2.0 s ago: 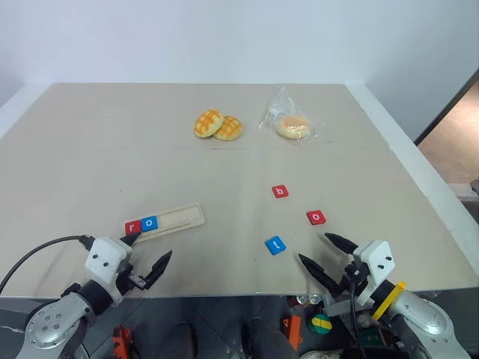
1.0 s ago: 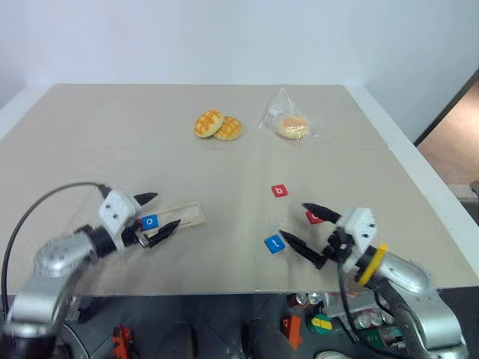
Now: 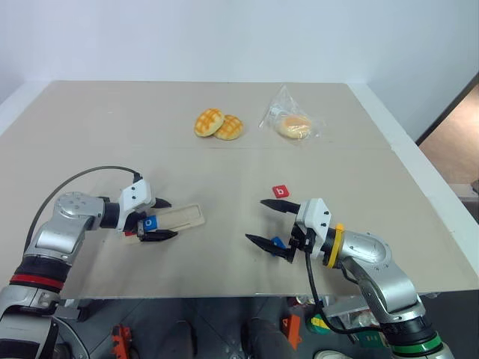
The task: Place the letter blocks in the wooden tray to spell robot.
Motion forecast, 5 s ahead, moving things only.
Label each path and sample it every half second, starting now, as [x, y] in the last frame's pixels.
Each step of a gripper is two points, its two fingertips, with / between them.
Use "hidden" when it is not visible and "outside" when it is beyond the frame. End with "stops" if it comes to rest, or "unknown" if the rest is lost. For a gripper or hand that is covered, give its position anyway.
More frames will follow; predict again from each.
wooden tray: [164, 224] [162, 223] [206, 224] [222, 223] [221, 223] [220, 223] [221, 222] [218, 222] stops
red letter r block: [132, 229] [129, 230] hidden hidden hidden [190, 220] [193, 219] [190, 218] [189, 218] [189, 218] hidden
blue letter o block: [149, 223] [147, 224] [192, 221] [208, 220] [207, 220] [206, 220] [208, 219] [204, 219] stops
red letter b block: [281, 191] [278, 191] [283, 192] [285, 192] [285, 192] [285, 192] [285, 192] [282, 190] [283, 194] [284, 215] [278, 223]
left gripper: [172, 206]/[178, 233] [168, 207]/[175, 232] [216, 209]/[219, 236] [231, 209]/[234, 236] [223, 198]/[230, 226] [215, 188]/[227, 216] [200, 182]/[223, 204] [206, 190]/[231, 213] [213, 197]/[237, 222] [214, 202]/[237, 229] [216, 205]/[238, 233]
right gripper: [245, 234]/[260, 201] [247, 235]/[261, 202] [254, 236]/[269, 202] [258, 240]/[272, 207] [260, 213]/[278, 185] [262, 186]/[284, 163] [267, 184]/[289, 174] [270, 190]/[290, 181] [275, 195]/[290, 187] [275, 213]/[295, 208] [267, 216]/[298, 207]

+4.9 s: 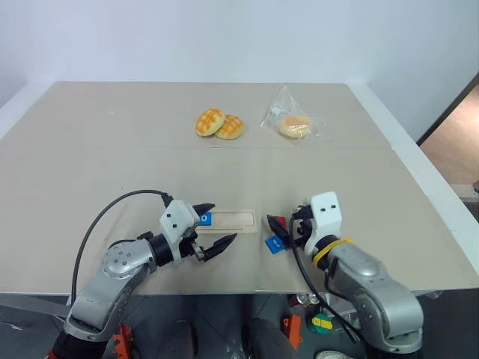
right gripper: [266, 215]/[300, 207] [268, 221]/[290, 205] [269, 227]/[280, 203] [270, 232]/[272, 202] [270, 233]/[273, 203] [270, 230]/[275, 203] [267, 232]/[273, 205] [267, 235]/[275, 207] [268, 232]/[280, 206] [268, 232]/[280, 208] [268, 222]/[273, 205]

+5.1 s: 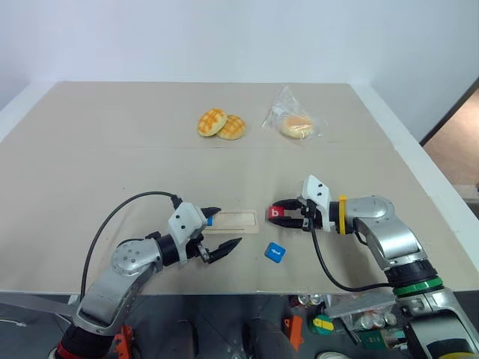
red letter b block: [276, 213] [250, 204] [223, 210] [217, 215] stops
left gripper: [222, 209]/[242, 238] [195, 212]/[218, 237] [180, 210]/[203, 234] [182, 209]/[207, 232] [186, 209]/[210, 234] [187, 209]/[211, 234] [189, 209]/[213, 235] stops
right gripper: [268, 220]/[272, 204] [242, 212]/[243, 197] [216, 218]/[216, 202] [211, 224]/[210, 208] [210, 225]/[210, 209] [209, 226]/[210, 210] [210, 224]/[210, 209] stops

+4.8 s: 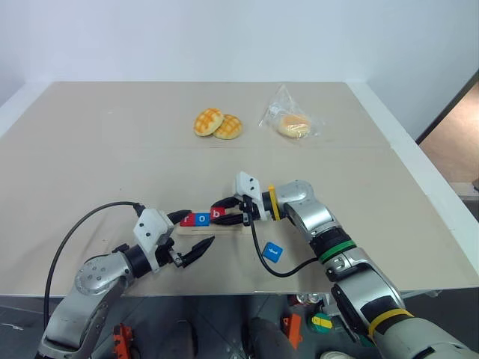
red letter b block: [217, 213] [217, 215] [217, 215] [219, 211] [218, 209] [217, 206] [222, 206] [227, 211] [229, 212] [224, 215] [220, 220]
right gripper: [210, 221]/[211, 206] [210, 223]/[210, 208] [210, 223]/[210, 207] [211, 219]/[211, 203] [211, 217]/[211, 201] [210, 214]/[211, 199] [215, 215]/[216, 199] [220, 218]/[221, 203] [221, 218]/[223, 203] [216, 222]/[220, 206] [210, 226]/[214, 209]

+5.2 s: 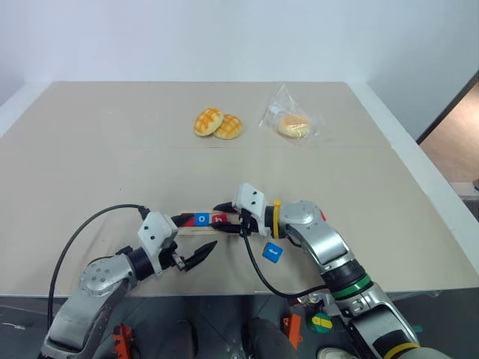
red letter o block: [316, 216] [316, 216] [316, 216] [316, 216] [316, 216] hidden [316, 216] [316, 216] [309, 216] [284, 216] [279, 217]
left gripper: [195, 214]/[218, 240] [191, 212]/[213, 239] [191, 216]/[215, 241] [192, 218]/[215, 243] [192, 220]/[215, 245] [198, 219]/[221, 246] [206, 217]/[227, 248] [212, 218]/[232, 250] [210, 221]/[230, 253] stops
right gripper: [208, 225]/[213, 209] [222, 222]/[223, 218] [222, 228]/[224, 225] [223, 226]/[224, 223] [223, 222]/[224, 218] [269, 201]/[284, 195] [299, 204]/[330, 199] [299, 214]/[326, 213] [299, 214]/[317, 213] [274, 214]/[293, 212] [270, 216]/[288, 213]

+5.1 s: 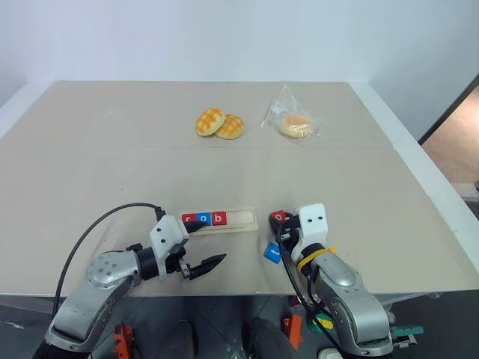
red letter o block: [278, 218] [278, 219] [278, 221] [278, 223] [278, 226] [276, 229] [276, 229] [276, 229] [276, 228] [278, 224] [279, 221]
right gripper: [269, 217]/[287, 213] [259, 215]/[291, 207] [267, 221]/[287, 205] [273, 236]/[281, 211] [278, 250]/[275, 218] [275, 250]/[274, 218] [268, 242]/[271, 212] [266, 240]/[274, 212] [266, 236]/[275, 210] [267, 230]/[275, 214] [269, 226]/[276, 212]

